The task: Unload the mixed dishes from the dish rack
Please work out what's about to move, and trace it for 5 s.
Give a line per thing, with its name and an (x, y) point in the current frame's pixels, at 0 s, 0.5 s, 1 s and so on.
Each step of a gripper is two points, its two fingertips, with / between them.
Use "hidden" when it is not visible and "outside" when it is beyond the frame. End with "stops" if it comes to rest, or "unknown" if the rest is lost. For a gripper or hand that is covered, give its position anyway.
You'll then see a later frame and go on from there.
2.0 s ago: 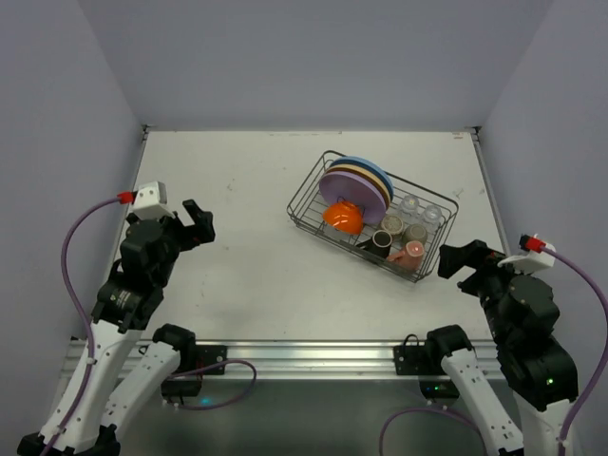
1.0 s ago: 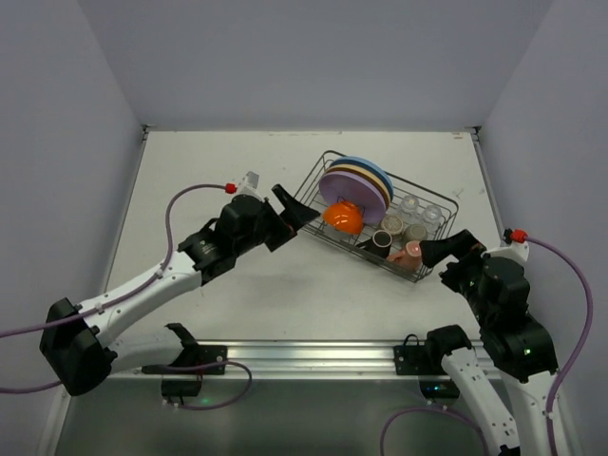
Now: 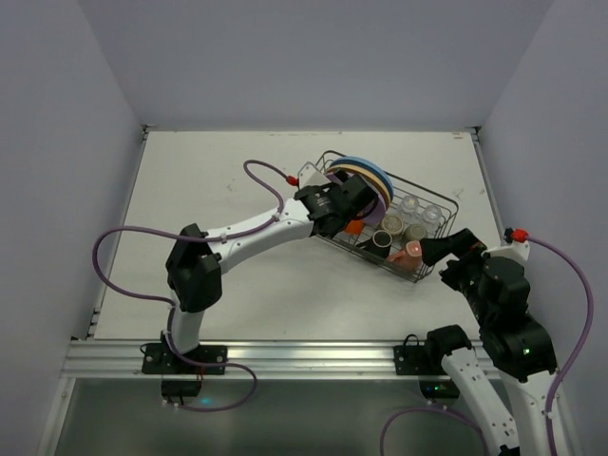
robot's left gripper: (336, 220)/(359, 195) (336, 225)/(356, 200) (334, 231)/(354, 204) (335, 232)/(353, 204) stops
robot's right gripper: (423, 239)/(449, 259) (424, 240)/(449, 259) (424, 241)/(450, 259) (421, 243)/(448, 259) (418, 245)/(444, 260) (416, 245)/(443, 260) (415, 246)/(443, 259) stops

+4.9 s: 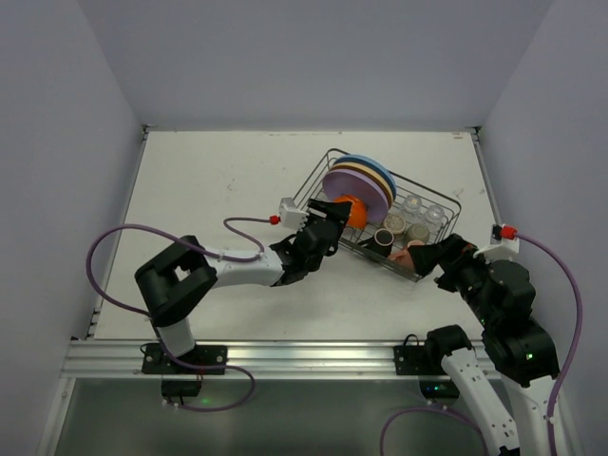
orange bowl with white inside: (348, 212) (348, 211) (348, 210) (349, 209) (348, 207) (347, 204) (345, 201) (340, 202) (327, 199) hidden (193, 177)
robot's left gripper: (340, 219)/(349, 202) (343, 217)/(350, 205) (345, 215)/(349, 209) (349, 212)/(353, 208) (351, 210)/(353, 207) (353, 206)/(355, 204) (354, 201)/(355, 200) (352, 204)/(353, 203) (340, 198)/(341, 197) (258, 151)/(259, 150) (217, 159)/(219, 159)
robot's right gripper: (411, 246)/(439, 258) (410, 246)/(438, 258) (409, 247)/(437, 257) (408, 247)/(436, 258) (408, 247)/(435, 258) (408, 247)/(436, 257) (408, 247)/(436, 257) (408, 247)/(436, 257) (407, 248)/(435, 257) (401, 254)/(428, 254) (408, 257)/(436, 255)

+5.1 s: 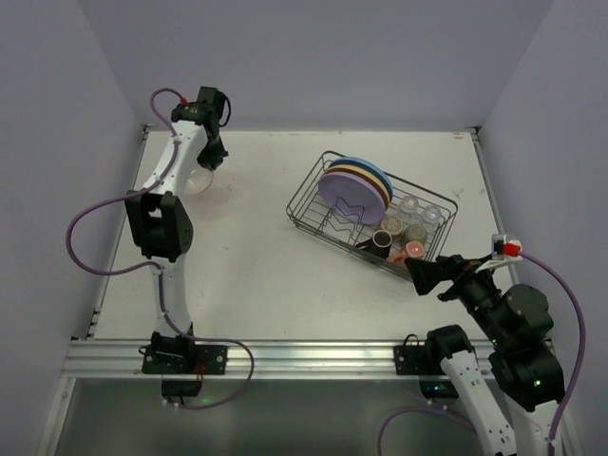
orange bowl with white inside: (193, 177) (180, 197) (182, 206) (182, 206) (182, 206) hidden hidden hidden hidden hidden hidden
robot's left gripper: (212, 169)/(213, 168) (201, 196)/(202, 196) (198, 203)/(208, 202) (196, 173)/(229, 166) (212, 194)/(245, 191) (205, 228)/(238, 226) stops
robot's right gripper: (408, 257)/(437, 255) (408, 259)/(438, 256) (410, 259)/(440, 257) (404, 261)/(433, 256) (371, 227)/(396, 221) (352, 188)/(375, 175) (355, 183)/(366, 173) (354, 180)/(360, 174) (356, 181)/(360, 176) (359, 176)/(363, 173) (365, 168)/(368, 165)

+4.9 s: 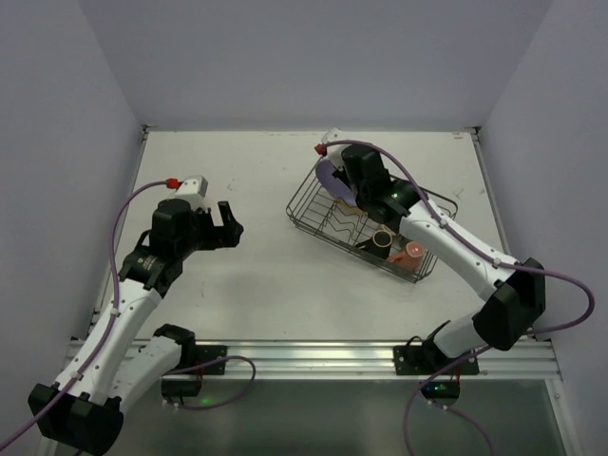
purple plate: (348, 185) (327, 222) (330, 221) (333, 219) (333, 219) (333, 219) (331, 221) (327, 222) (316, 230) (300, 235) (289, 238)
robot's left gripper: (209, 229)/(241, 228) (210, 227)/(242, 227) (210, 225)/(242, 225) (210, 224)/(242, 224) (209, 224)/(241, 224) (209, 224)/(241, 224) (209, 224)/(241, 224) (209, 224)/(241, 224) (215, 224)/(246, 225) (243, 228)/(268, 227) (256, 230)/(256, 230)
robot's right gripper: (363, 170)/(367, 167) (369, 160)/(370, 160) (348, 196)/(350, 195) (361, 226)/(370, 227) (362, 226)/(371, 230) (362, 227)/(371, 232) (363, 230)/(366, 232) (364, 231)/(364, 232) (353, 230)/(354, 230) (336, 228)/(337, 228) (328, 227)/(329, 227)

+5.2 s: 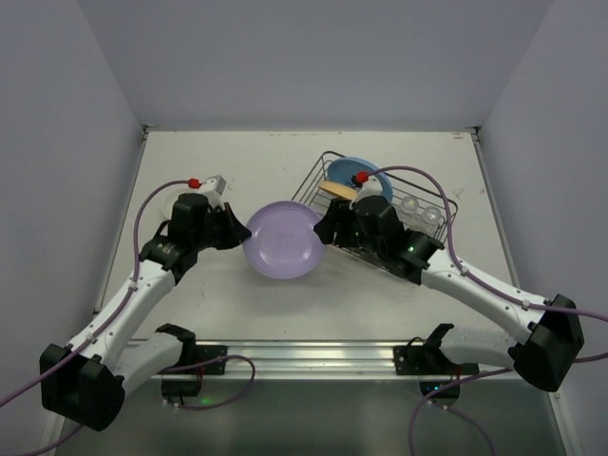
purple plate: (284, 239) (267, 249) (249, 258) stops
yellow plate: (351, 199) (351, 199) (351, 199) hidden hidden hidden hidden hidden (348, 188) (331, 185) (317, 194)
robot's left gripper: (249, 233)/(250, 233) (221, 259)/(221, 259) (213, 273)/(222, 266) (194, 261)/(219, 241) (183, 231)/(215, 219) (181, 229)/(216, 221) (182, 230)/(216, 222) (183, 230)/(218, 222) (184, 229)/(218, 222) (196, 224)/(229, 221) (243, 204)/(269, 211)
robot's right gripper: (316, 227)/(333, 227) (320, 216)/(352, 213) (332, 206)/(367, 194) (338, 200)/(368, 179) (344, 204)/(361, 184) (350, 197)/(358, 186) (355, 191)/(359, 185) (359, 185)/(362, 181) (363, 172)/(366, 168) (362, 174)/(364, 172) (348, 192)/(350, 192)

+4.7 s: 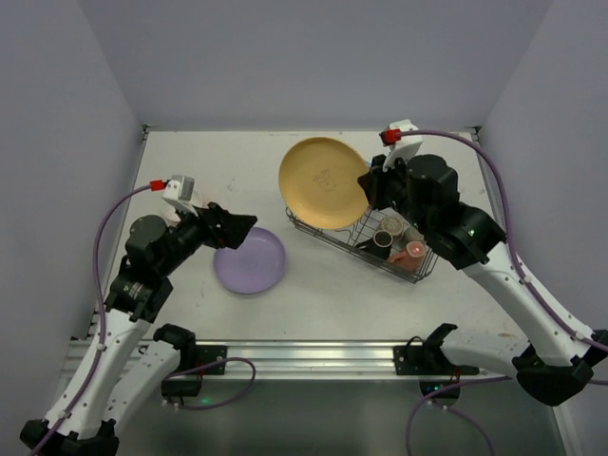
yellow plate: (324, 182) (311, 206) (310, 210) (278, 224) (240, 242) (242, 253) (247, 258) stops
robot's left gripper: (229, 211)/(255, 217) (256, 203)/(281, 209) (272, 206)/(273, 206) (239, 214)/(240, 214) (206, 257)/(206, 256) (214, 265)/(214, 265) (212, 272)/(221, 266) (208, 268)/(224, 258) (187, 219)/(221, 211) (190, 227)/(225, 227) (190, 227)/(225, 227)
robot's right gripper: (361, 178)/(363, 177) (347, 204)/(348, 204) (344, 211)/(346, 211) (342, 201)/(373, 201) (368, 199)/(403, 201) (368, 203)/(403, 204) (365, 205)/(401, 206) (357, 205)/(393, 203) (362, 179)/(396, 165) (368, 173)/(383, 160) (375, 164)/(378, 161)

